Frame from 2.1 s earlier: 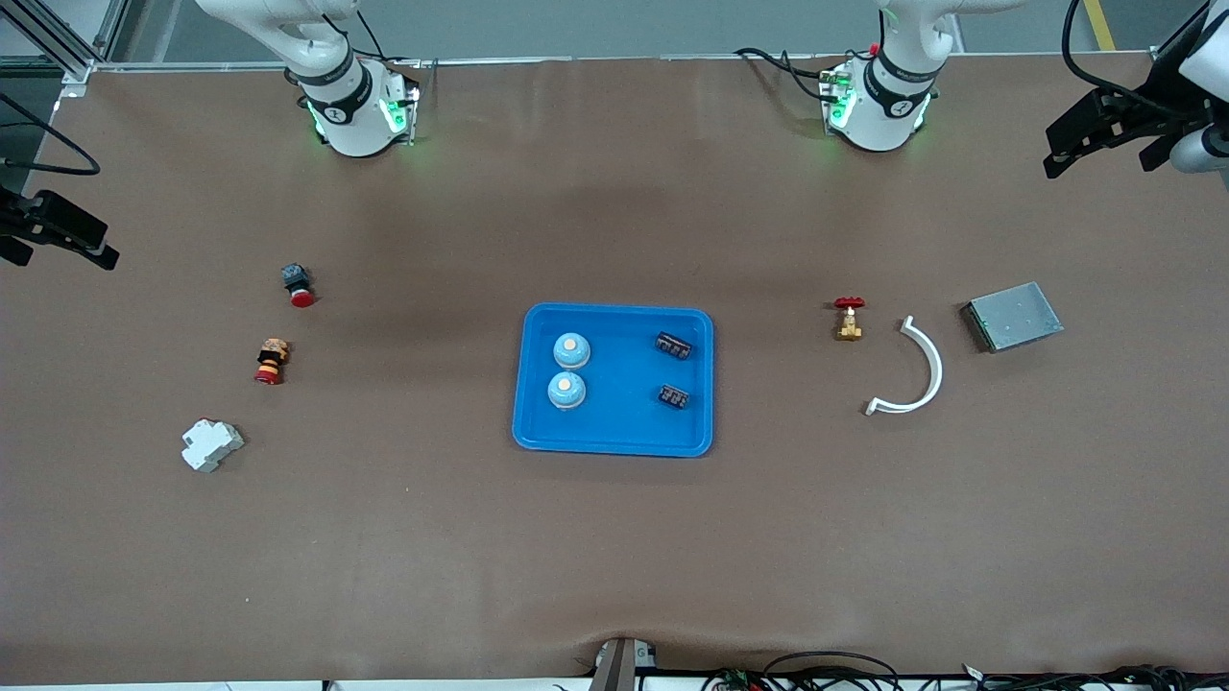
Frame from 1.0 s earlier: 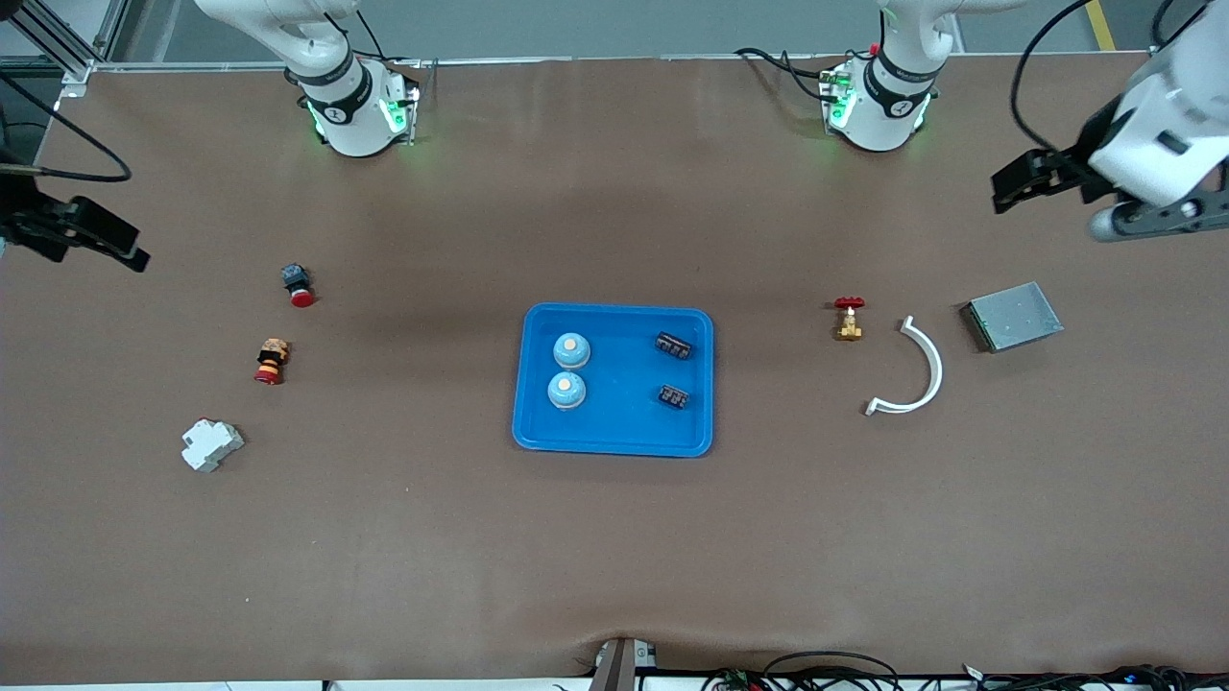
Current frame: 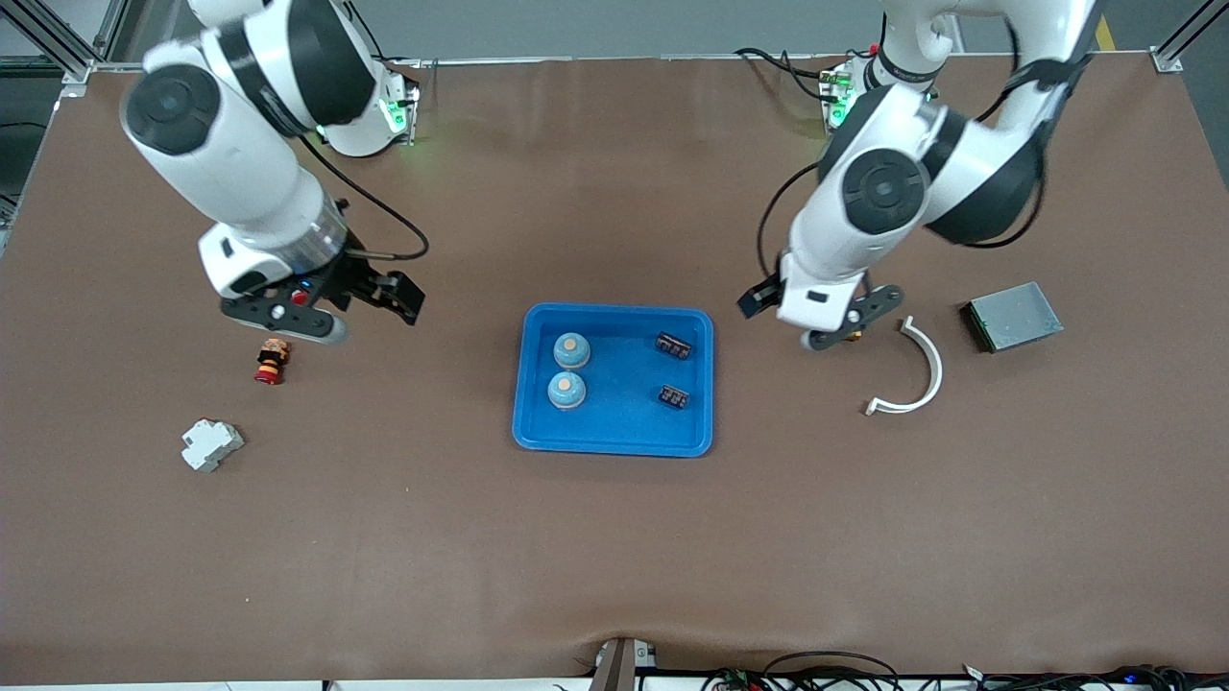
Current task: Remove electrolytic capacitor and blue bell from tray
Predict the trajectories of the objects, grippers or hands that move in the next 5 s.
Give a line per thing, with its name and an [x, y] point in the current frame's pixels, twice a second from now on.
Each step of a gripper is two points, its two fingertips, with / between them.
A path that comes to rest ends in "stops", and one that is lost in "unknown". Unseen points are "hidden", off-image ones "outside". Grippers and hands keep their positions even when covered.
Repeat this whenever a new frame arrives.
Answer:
blue bell: [570, 349] [570, 349] [570, 349] [570, 349] [570, 349] [570, 349] [569, 350] [567, 353] [475, 350] [387, 332] [346, 330]
robot's left gripper: [758, 307]/[810, 276] [696, 340]/[734, 304] [677, 359]/[703, 326] [665, 357]/[683, 332] [667, 358]/[676, 347] [704, 377]/[714, 365] [832, 392]/[844, 380] [878, 378]/[890, 366] [888, 370]/[899, 359] [882, 365]/[893, 355] [876, 388]/[907, 358]
robot's right gripper: [348, 304]/[410, 317] [437, 321]/[492, 333] [501, 336]/[550, 350] [528, 333]/[575, 346] [539, 339]/[585, 353] [544, 345]/[590, 358] [556, 350]/[586, 359] [557, 345]/[588, 354] [475, 350]/[513, 353] [365, 329]/[403, 324] [328, 333]/[363, 325]

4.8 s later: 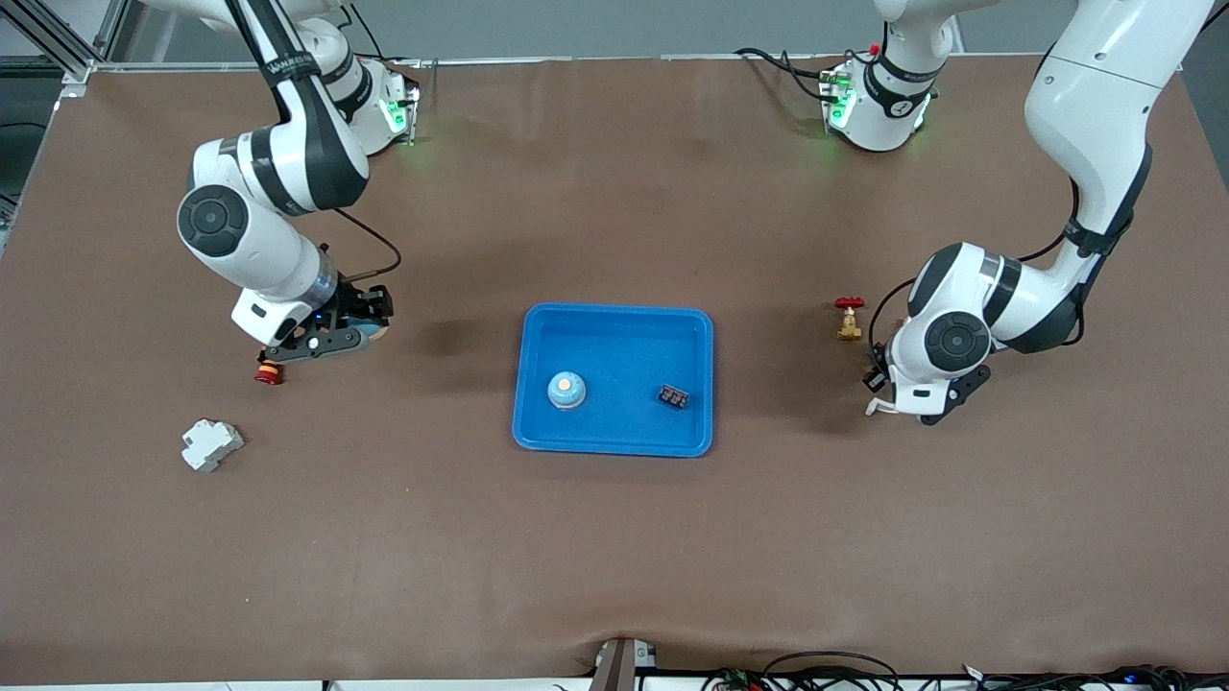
blue bell: [365, 326] [323, 334] [325, 348] [337, 352] [343, 352] [346, 351] [348, 349] hidden [348, 349] stops
black electrolytic capacitor: [674, 397] [674, 397] [674, 397] [674, 397] hidden hidden hidden hidden hidden [959, 414] [947, 419]
robot's left gripper: [879, 372]/[899, 354] [861, 409]/[894, 369] [778, 410]/[805, 365] [695, 406]/[715, 358] [673, 410]/[687, 372] [668, 401]/[677, 377] [674, 413]/[680, 396] [764, 413]/[775, 396] [909, 407]/[924, 393] [966, 413]/[981, 402] [945, 421]/[960, 411]
robot's right gripper: [346, 328]/[383, 321] [303, 340]/[337, 331] [305, 354]/[338, 345] [319, 361]/[350, 352] [329, 358]/[360, 351] [323, 360]/[370, 348] [352, 361]/[400, 352] [448, 351]/[498, 352] [509, 362]/[558, 369] [532, 376]/[581, 386] [542, 375]/[590, 385]

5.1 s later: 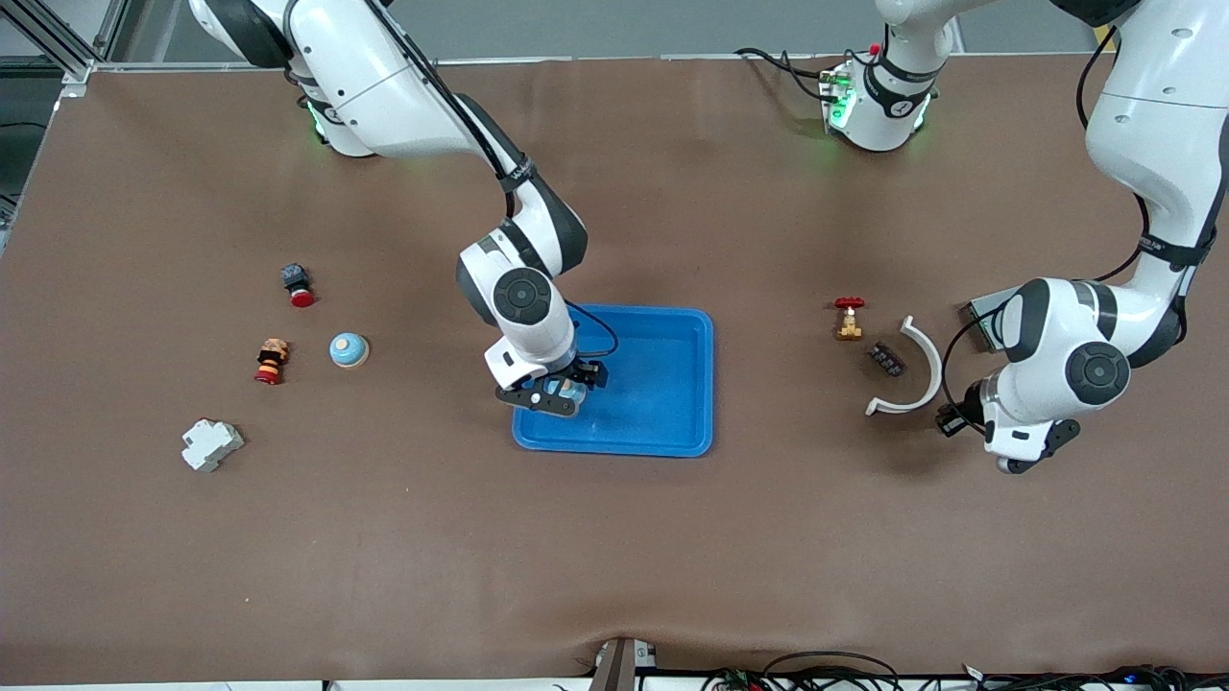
blue bell: [566, 390] [566, 390] [565, 390] [504, 403] [400, 401] [349, 396] [326, 400] stops
robot's left gripper: [944, 421]/[958, 411] [936, 432]/[970, 408] [954, 445]/[998, 415] [978, 442]/[1028, 409] [979, 417]/[1040, 390] [975, 398]/[1040, 375] [993, 389]/[1061, 365] [998, 381]/[1068, 357] [999, 353]/[1073, 334] [1039, 341]/[1116, 322] [1071, 327]/[1149, 305]
robot's right gripper: [543, 375]/[591, 385] [553, 380]/[584, 388] [552, 378]/[585, 387] [487, 392]/[523, 395] [379, 393]/[414, 388] [324, 391]/[357, 381] [300, 398]/[333, 387] [307, 403]/[340, 393] stops

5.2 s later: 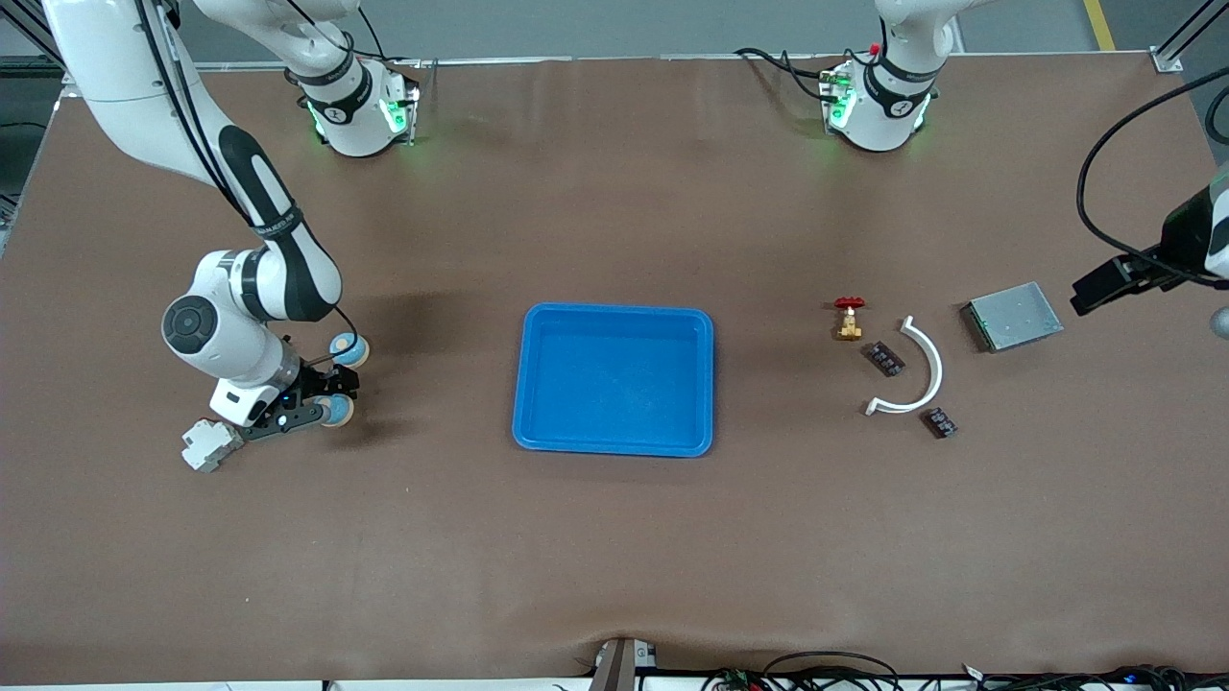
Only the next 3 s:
robot's left gripper: [1080, 307]/[1156, 284] [1080, 284]/[1159, 263] [1085, 280]/[1168, 264] [1086, 269]/[1169, 254] [1069, 246]/[1150, 233] [1046, 239]/[1125, 230] [1055, 237]/[1136, 227]
robot's right gripper: [303, 410]/[351, 395] [260, 411]/[312, 397] [168, 372]/[227, 357] [116, 337]/[184, 330] [88, 320]/[164, 314] [40, 286]/[124, 283] [45, 281]/[127, 281]

